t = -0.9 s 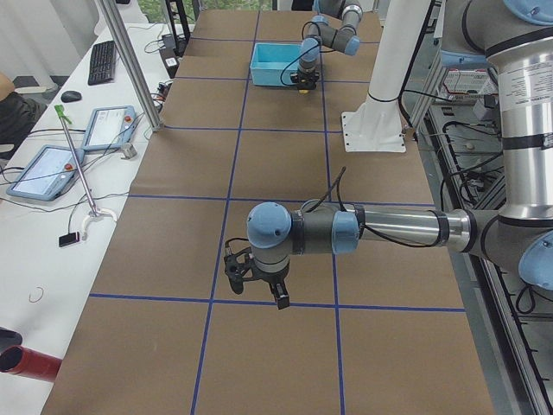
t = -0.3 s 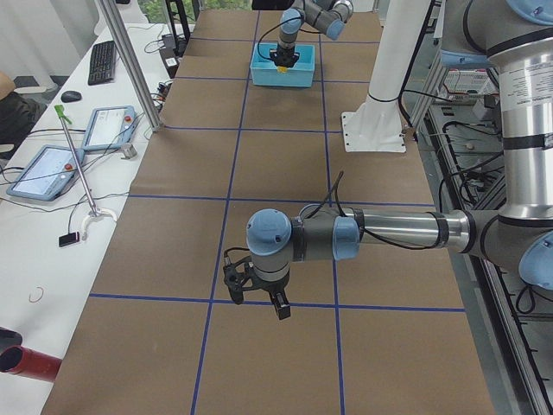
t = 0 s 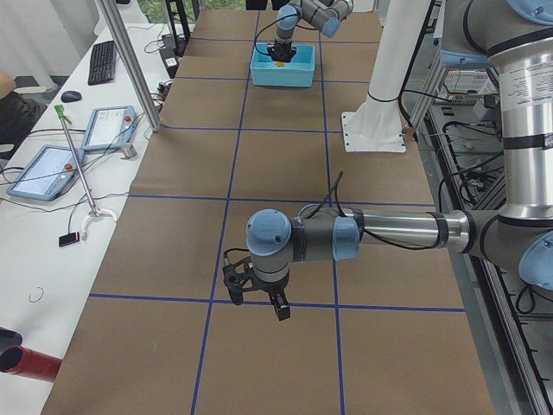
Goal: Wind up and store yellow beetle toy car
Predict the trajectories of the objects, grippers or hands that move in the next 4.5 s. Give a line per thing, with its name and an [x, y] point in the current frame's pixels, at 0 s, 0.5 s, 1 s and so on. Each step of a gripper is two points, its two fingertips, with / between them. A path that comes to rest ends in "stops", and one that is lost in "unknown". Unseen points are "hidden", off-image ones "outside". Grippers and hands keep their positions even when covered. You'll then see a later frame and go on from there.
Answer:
robot's right gripper: [285, 65]/[277, 63] [285, 64]/[277, 63] [290, 67]/[282, 66] [295, 68]/[281, 67] [286, 54]/[270, 51] [268, 23]/[257, 16] [265, 6]/outside [264, 6]/outside [269, 8]/[273, 2] [272, 10]/[275, 3]

